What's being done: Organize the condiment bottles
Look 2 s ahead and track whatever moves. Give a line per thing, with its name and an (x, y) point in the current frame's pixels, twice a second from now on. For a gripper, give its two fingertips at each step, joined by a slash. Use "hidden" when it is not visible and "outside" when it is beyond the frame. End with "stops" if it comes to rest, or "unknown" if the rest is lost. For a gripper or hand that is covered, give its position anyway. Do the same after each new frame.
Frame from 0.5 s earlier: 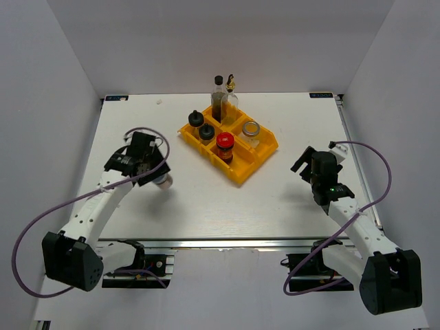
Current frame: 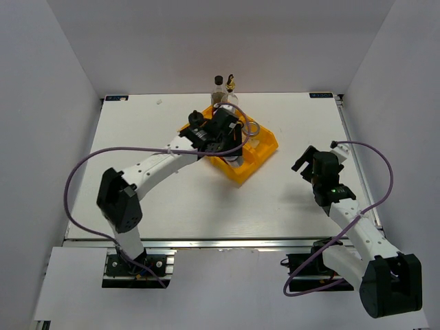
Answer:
robot's left gripper: (223, 151)/(240, 151) (234, 148)/(251, 148) (228, 155)/(245, 156) (230, 151)/(252, 153) (181, 149)/(205, 145)

